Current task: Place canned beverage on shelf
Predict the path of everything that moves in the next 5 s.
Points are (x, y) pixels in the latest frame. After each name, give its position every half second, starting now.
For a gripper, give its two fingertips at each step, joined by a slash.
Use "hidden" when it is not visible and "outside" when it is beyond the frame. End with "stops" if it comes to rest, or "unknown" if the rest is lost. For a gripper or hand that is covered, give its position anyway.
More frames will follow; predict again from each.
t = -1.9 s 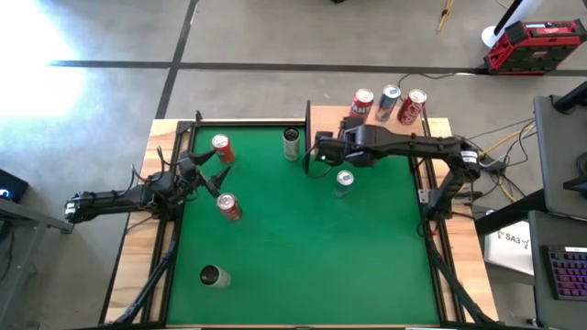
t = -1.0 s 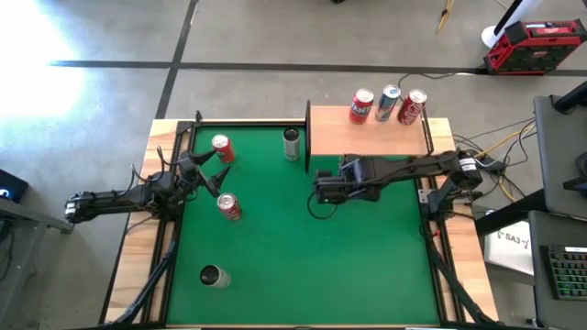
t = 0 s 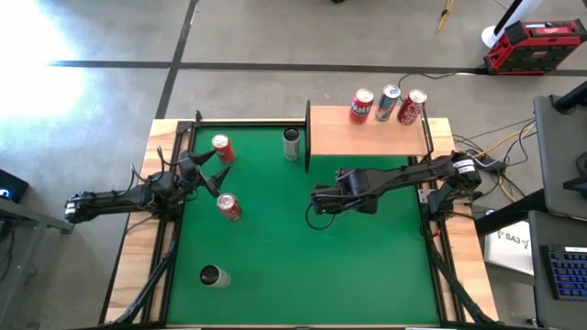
slim blue and silver can: hidden hidden hidden hidden hidden (344, 183) (342, 183) (344, 179) (361, 164) (382, 135) (386, 130)
robot's right gripper: (324, 200)/(347, 204) (329, 197)/(352, 201) (333, 187)/(355, 192) (332, 185)/(353, 187) (331, 183)/(351, 181) (331, 181)/(352, 177) (333, 182)/(345, 180) (334, 178)/(347, 177) (353, 158)/(367, 161) (381, 129)/(395, 133) (382, 122)/(396, 127)

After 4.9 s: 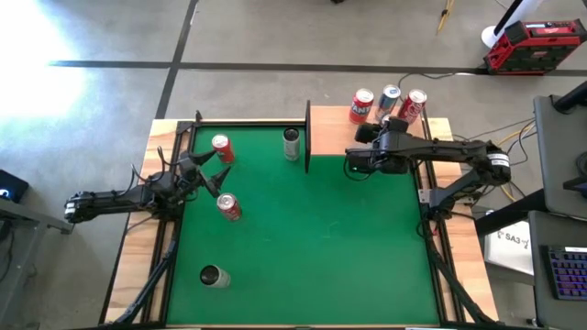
robot's right gripper: (381, 124)/(395, 128) (384, 119)/(398, 125) (382, 118)/(396, 123) (383, 117)/(397, 123) (383, 117)/(396, 123) (380, 117)/(397, 124) (376, 123)/(396, 131) (370, 144)/(392, 151) (357, 190)/(379, 189) (347, 224)/(361, 212) (309, 215)/(321, 200)

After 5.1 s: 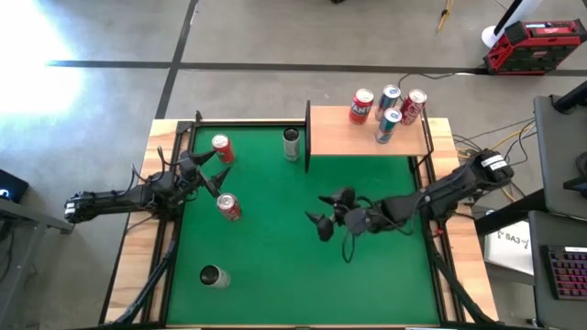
robot's right gripper: (306, 213)/(317, 199) (311, 202)/(321, 183) (345, 194)/(352, 179) (363, 189)/(368, 175) (368, 187)/(375, 173) (372, 195)/(374, 175) (382, 218)/(372, 197) stops

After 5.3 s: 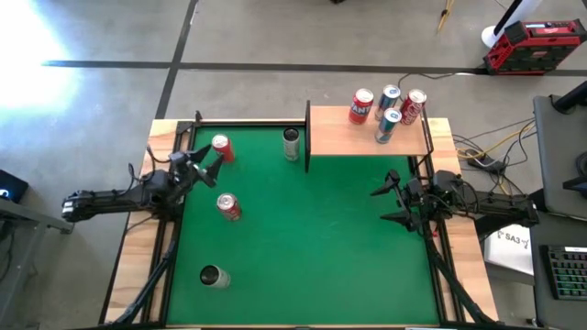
red soda can: (223, 148) (223, 148) (223, 148) (223, 148) (223, 148) (223, 148) (223, 148) (227, 150) (241, 152) (255, 160) (268, 177)
robot's left gripper: (212, 145)/(224, 155) (212, 142)/(226, 146) (206, 137)/(228, 138) (210, 149)/(232, 143) (214, 153)/(235, 145) (215, 151)/(236, 146) (215, 144)/(235, 146) (219, 144)/(234, 146) (233, 145)/(249, 145) (247, 150)/(263, 149) (258, 165)/(275, 164)

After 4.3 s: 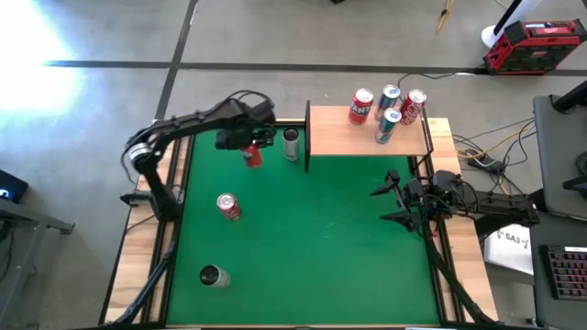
red soda can: (250, 153) (263, 170) (276, 187) (286, 200) (292, 208) (297, 210) (303, 208) (304, 206) (304, 205) hidden hidden
robot's left gripper: (242, 148)/(258, 147) (255, 157)/(271, 156) (264, 179)/(282, 180) (274, 197)/(292, 200) (283, 205)/(300, 208) (296, 201)/(313, 203) (295, 200)/(312, 202) (295, 198)/(312, 200) (293, 198)/(316, 203) (297, 200)/(317, 213) (301, 198)/(320, 210)

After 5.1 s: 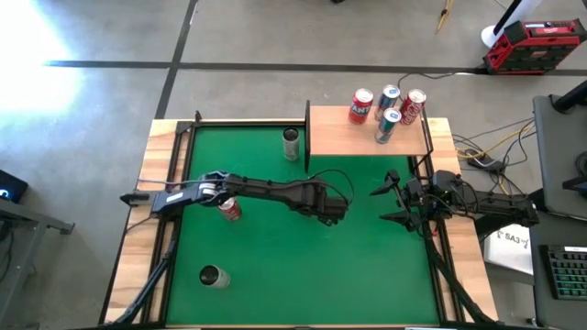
robot's left gripper: (302, 198)/(321, 209) (302, 194)/(319, 207) (303, 197)/(318, 206) (295, 197)/(312, 199) (288, 198)/(305, 196) (287, 198)/(307, 197) (287, 198)/(310, 203) (288, 199)/(309, 211) (289, 196)/(311, 203) (286, 196)/(309, 202) (285, 199)/(307, 203)

